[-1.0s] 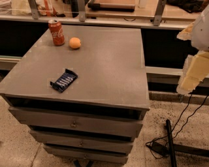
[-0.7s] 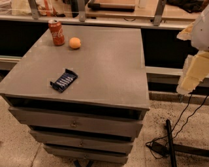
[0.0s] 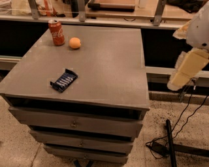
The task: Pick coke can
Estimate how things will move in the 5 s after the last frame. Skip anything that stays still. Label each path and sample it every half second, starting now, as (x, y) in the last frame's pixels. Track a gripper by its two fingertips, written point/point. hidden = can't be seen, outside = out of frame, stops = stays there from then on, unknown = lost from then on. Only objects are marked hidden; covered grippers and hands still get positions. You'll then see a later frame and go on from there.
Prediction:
robot gripper with yellow fingers: (171, 87)/(174, 35) (136, 67)/(153, 31) (118, 54)/(142, 30) (110, 49)/(136, 30) (101, 47)/(125, 30) (89, 44)/(110, 29) (77, 39)/(94, 26) (61, 39)/(77, 27) (57, 40)/(73, 29) (54, 39)/(69, 28) (51, 37)/(64, 27)

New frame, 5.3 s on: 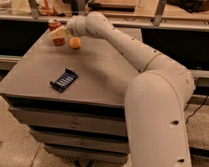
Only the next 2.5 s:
red coke can: (57, 33) (57, 33) (57, 32) (57, 29) (60, 24) (64, 17)
robot gripper with yellow fingers: (49, 36)/(62, 26) (49, 33)/(59, 26) (48, 31)/(57, 25) (49, 27)/(56, 23) (51, 22)/(59, 17) (55, 15)/(63, 11)

